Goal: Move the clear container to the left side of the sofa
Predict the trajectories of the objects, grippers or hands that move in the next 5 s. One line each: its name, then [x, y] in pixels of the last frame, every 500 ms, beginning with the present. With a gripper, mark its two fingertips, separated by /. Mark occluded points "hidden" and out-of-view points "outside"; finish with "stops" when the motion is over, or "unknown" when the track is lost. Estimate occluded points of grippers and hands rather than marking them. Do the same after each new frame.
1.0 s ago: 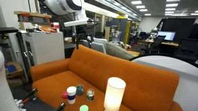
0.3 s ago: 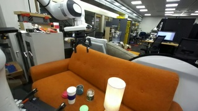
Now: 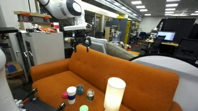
gripper: [88, 52]/[77, 52] [85, 58]/[76, 56] [87, 66]/[79, 65] [87, 65]/[79, 64] [85, 75]/[78, 72] [85, 77]/[79, 73] [85, 81]/[80, 76] [86, 87]/[83, 82] [87, 87]/[84, 82] [89, 89]/[86, 84] [90, 91]/[87, 85]

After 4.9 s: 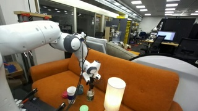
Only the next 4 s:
clear jar with green label: [90, 95] [90, 95] [90, 95] [90, 92] [88, 83] [87, 74] [78, 74] [73, 80] [72, 83]
gripper: [90, 90]/[87, 85] [89, 91]/[87, 87] [89, 90]/[89, 90] [90, 90]/[89, 90] [94, 83]/[93, 83] [85, 71]/[85, 71] [75, 72]/[74, 72] [70, 79]/[69, 79] [70, 80]/[69, 80]

